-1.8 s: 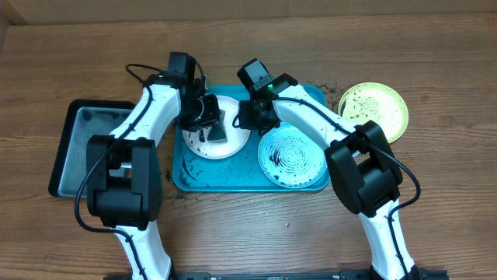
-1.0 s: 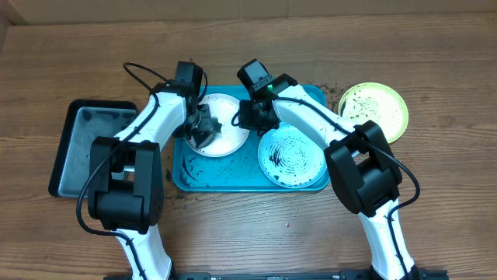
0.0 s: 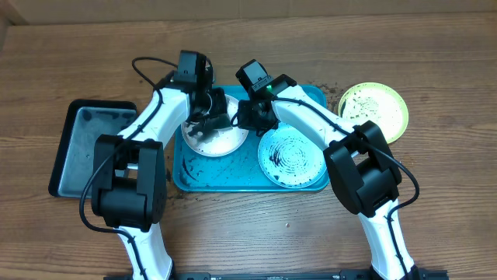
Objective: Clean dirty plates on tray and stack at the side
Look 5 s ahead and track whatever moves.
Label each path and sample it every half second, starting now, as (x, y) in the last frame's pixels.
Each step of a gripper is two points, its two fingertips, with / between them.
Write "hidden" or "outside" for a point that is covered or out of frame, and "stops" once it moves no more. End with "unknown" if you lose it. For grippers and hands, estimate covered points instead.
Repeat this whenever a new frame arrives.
white plate: (214, 125) (215, 120) (217, 115) (216, 105) (210, 86) (211, 79) (217, 88) (257, 74) (323, 96) (375, 114) (375, 114)
green sponge: (216, 118) (178, 114) (140, 110) (101, 112) (75, 129) (70, 133) stops
robot's left gripper: (220, 110)/(220, 110) (197, 119)/(197, 119) (169, 96)/(169, 96) (96, 107)/(96, 106) (60, 128)/(60, 128) (62, 128)/(62, 128) stops
robot's right gripper: (249, 125)/(249, 125) (250, 126)/(250, 126) (250, 125)/(250, 125) (251, 94)/(251, 94) (233, 78)/(233, 78) (227, 65)/(227, 65) (233, 73)/(233, 73) (301, 56)/(301, 56) (423, 96)/(423, 96) (406, 111)/(421, 119) (353, 100)/(369, 105)

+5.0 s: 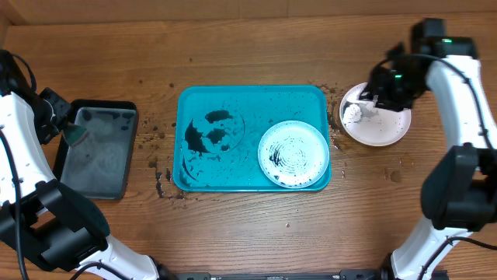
light blue plate: (293, 155) (293, 155) (293, 155) (293, 155) (293, 155) (293, 155) (291, 155) (285, 154) (266, 140) (257, 138) (250, 140)
green sponge: (71, 132) (72, 132) (72, 132) (73, 132) (74, 131) (75, 131) (77, 131) (77, 131) (95, 119) (136, 116) (182, 116)
robot's left gripper: (64, 126)/(65, 126) (65, 126)/(65, 126) (65, 126)/(65, 126) (65, 126)/(65, 125) (66, 125)/(66, 125) (67, 124)/(67, 124) (69, 124)/(69, 124) (69, 124)/(69, 124) (85, 114)/(85, 114) (169, 98)/(169, 98) (222, 101)/(223, 101)
robot's right gripper: (353, 100)/(369, 105) (312, 140)/(324, 140) (320, 147)/(333, 146) (321, 148)/(331, 148) (320, 146)/(330, 146) (321, 151)/(331, 151) (321, 152)/(328, 152) (313, 149)/(318, 149) (297, 140)/(297, 140) (275, 133)/(275, 133) (269, 133)/(269, 133)

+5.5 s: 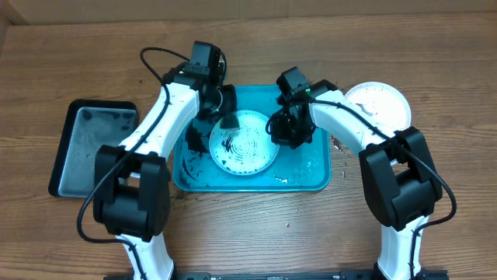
light blue plate: (244, 142) (244, 136) (243, 131) (241, 132) (241, 132) (241, 132) (242, 133) (243, 133) (253, 110) (239, 89) (224, 74)
green sponge: (228, 116) (235, 121) (242, 126) (241, 130) (230, 130) (224, 130) (226, 128) (208, 116) (133, 112) (82, 133) (92, 141)
robot's left gripper: (229, 109)/(229, 109) (243, 116)/(243, 116) (243, 120)/(244, 120) (245, 126)/(245, 126) (219, 128)/(219, 128) (237, 110)/(237, 110) (244, 121)/(244, 121) (207, 119)/(207, 119) (113, 92)/(113, 92) (74, 129)/(75, 128) (85, 137)/(85, 137)
robot's right gripper: (278, 143)/(278, 143) (278, 128)/(278, 128) (275, 134)/(275, 134) (275, 135)/(275, 135) (276, 136)/(276, 136) (276, 136)/(276, 136) (276, 137)/(276, 137) (273, 136)/(273, 136) (290, 111)/(290, 111) (266, 77)/(266, 77) (243, 59)/(243, 59)

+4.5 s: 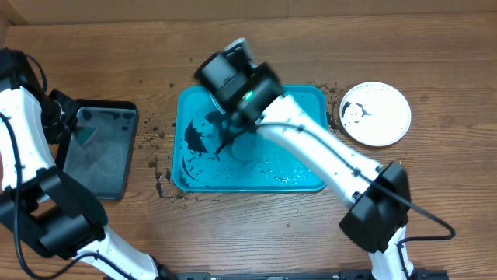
light blue plate: (239, 89) (224, 74) (228, 75) (236, 98) (271, 100) (373, 70) (384, 104) (375, 114) stops
green sponge: (82, 133) (92, 141) (92, 141) (92, 141) (93, 141) (93, 141) (92, 139) (88, 133) (99, 149) (94, 145) (94, 145)
robot's left gripper: (74, 129)/(75, 128) (85, 137)/(85, 137) (85, 137)/(85, 137) (85, 137)/(86, 137) (86, 137)/(86, 137) (86, 137)/(86, 137) (86, 136)/(86, 136) (80, 128)/(80, 127) (85, 144)/(96, 130) (74, 129)/(91, 109) (93, 138)/(117, 121)
robot's right gripper: (266, 77)/(266, 77) (243, 59)/(243, 59) (245, 64)/(245, 64) (256, 89)/(256, 89) (286, 81)/(286, 80) (437, 86)/(437, 86) (405, 122)/(413, 128) (381, 100)/(396, 111) (356, 75)/(384, 88) (375, 81)/(414, 94) (392, 119)/(439, 127)

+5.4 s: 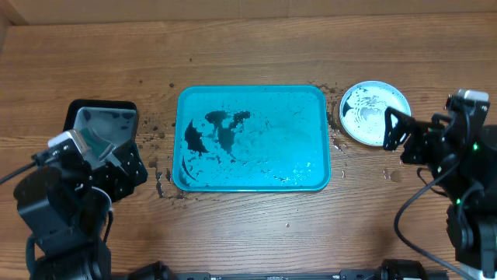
robot's left gripper: (92, 164)/(133, 143) (98, 173)/(137, 151) (100, 177)/(139, 155) (100, 177)/(139, 155) (101, 177)/(140, 155) (101, 177)/(140, 155) (101, 177)/(140, 155) (101, 177)/(140, 155) (101, 177)/(140, 155) (102, 181)/(141, 159) (137, 155)/(178, 153)
robot's right gripper: (387, 108)/(433, 113) (379, 94)/(422, 100) (388, 108)/(434, 109) (377, 131)/(419, 134) (369, 132)/(410, 131) (355, 154)/(392, 147) (361, 157)/(399, 150) (362, 158)/(400, 156) stops

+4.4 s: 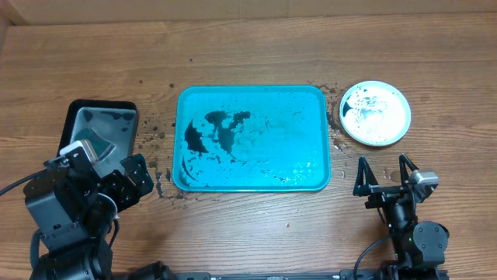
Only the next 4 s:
robot's left gripper: (102, 180)/(141, 158) (137, 161)/(178, 157) (135, 156)/(176, 154) (137, 164)/(178, 162) stops

